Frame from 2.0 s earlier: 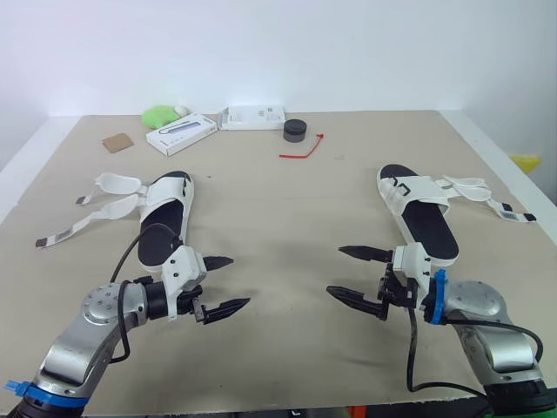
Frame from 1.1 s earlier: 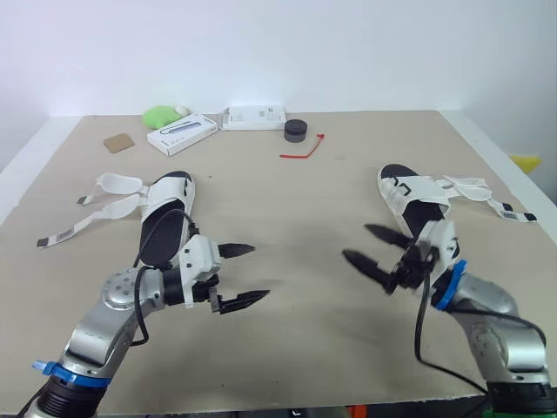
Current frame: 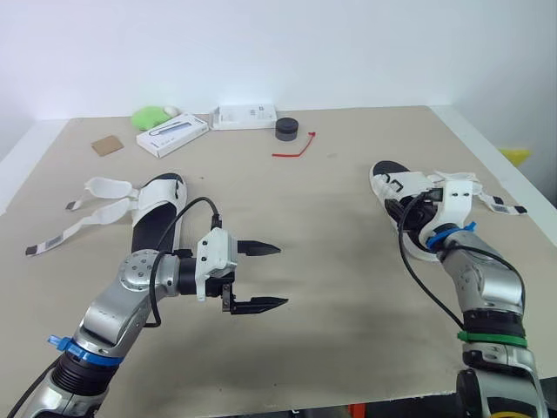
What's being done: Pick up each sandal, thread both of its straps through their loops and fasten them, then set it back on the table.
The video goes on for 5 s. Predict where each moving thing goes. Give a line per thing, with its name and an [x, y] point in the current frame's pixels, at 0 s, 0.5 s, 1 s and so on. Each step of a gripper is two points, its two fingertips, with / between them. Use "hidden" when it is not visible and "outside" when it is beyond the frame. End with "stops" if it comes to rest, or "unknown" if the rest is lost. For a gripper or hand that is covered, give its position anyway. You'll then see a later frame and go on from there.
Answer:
white and black strapped sandal: [412, 208] [412, 208] [389, 218] [313, 262] [306, 278] [305, 281] [301, 279] stops
left gripper: [281, 251]/[289, 300] [278, 249]/[288, 298] [273, 248]/[282, 297] [252, 250]/[260, 300] [250, 260]/[255, 312] [249, 263]/[253, 315] [251, 264]/[255, 316] [249, 258]/[252, 307] [244, 245]/[249, 291] [248, 243]/[250, 281] [252, 257]/[250, 267]
right gripper: [416, 193]/[386, 201] [413, 191]/[386, 198] [386, 207]/[367, 214] [323, 265]/[312, 283] [320, 288]/[311, 304] [319, 296]/[310, 311] [313, 273]/[324, 331] [325, 267]/[339, 316] [324, 252]/[325, 263] [320, 239]/[319, 271] [321, 233]/[322, 280]

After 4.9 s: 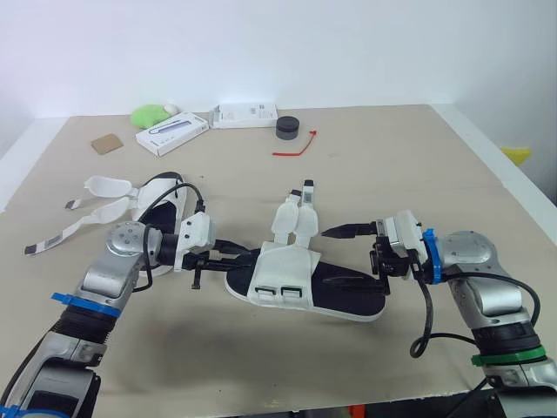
left gripper: [252, 253]/[251, 264] [249, 276]/[247, 281] [253, 283]/[252, 290] [254, 287]/[252, 294] [254, 289]/[252, 296] [254, 289]/[252, 296] [255, 291]/[253, 298] [255, 292]/[253, 299] [254, 292]/[252, 299] stops
right gripper: [321, 234]/[323, 280] [319, 230]/[319, 277] [315, 211]/[306, 240] [311, 205]/[305, 214] [304, 207]/[298, 203] [295, 211]/[287, 205] [297, 200]/[293, 197] [295, 198]/[292, 198] [291, 244]/[284, 253] [291, 244]/[288, 250] [291, 243]/[292, 248]

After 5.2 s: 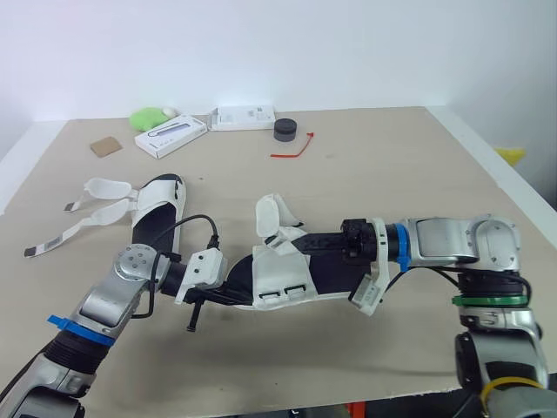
right gripper: [291, 242]/[293, 246] [287, 246]/[294, 272] [284, 251]/[295, 297] [282, 257]/[295, 318] [287, 272]/[292, 321] [288, 282]/[291, 311] [293, 273]/[286, 288] [297, 256]/[293, 264] [300, 238]/[303, 243] [304, 236]/[306, 241] [303, 251]/[305, 258]

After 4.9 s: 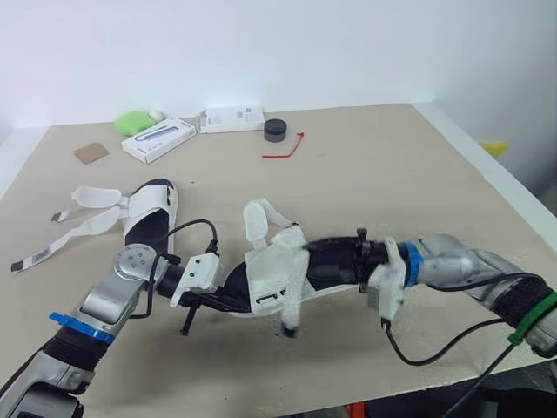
right gripper: [303, 247]/[305, 253] [304, 268]/[305, 281] [305, 288]/[305, 310] [302, 301]/[300, 316] [298, 312]/[294, 317] [298, 263]/[294, 264] [285, 245]/[282, 244] [285, 255]/[282, 255] [286, 257]/[284, 257] [291, 263]/[289, 263] [291, 264]/[288, 265]

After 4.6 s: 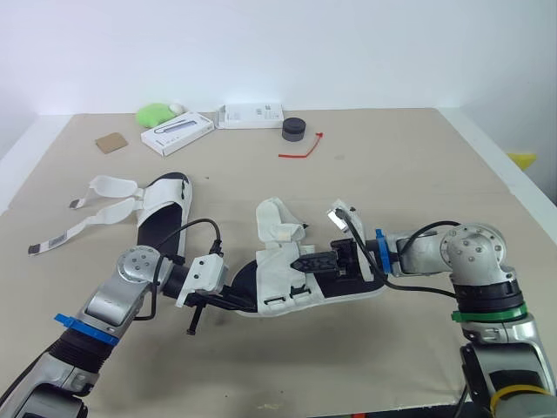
right gripper: [292, 264]/[290, 265] [291, 263]/[288, 265] [290, 263]/[286, 265] [290, 271]/[286, 273] [291, 278]/[287, 281] [294, 286]/[291, 289] [306, 285]/[300, 314] [323, 312]/[327, 349] [312, 302]/[309, 336] [305, 303]/[301, 323] [302, 312]/[301, 319]

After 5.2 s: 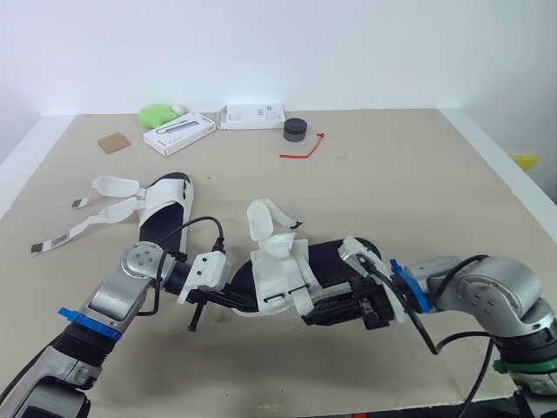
right gripper: [303, 314]/[303, 320] [323, 356]/[325, 361] [334, 373]/[336, 378] [332, 327]/[346, 367] [318, 318]/[332, 350] [304, 308]/[319, 334] [295, 306]/[312, 327] [292, 314]/[314, 335] [299, 321]/[313, 334] [308, 315]/[313, 321] [297, 274]/[298, 280]

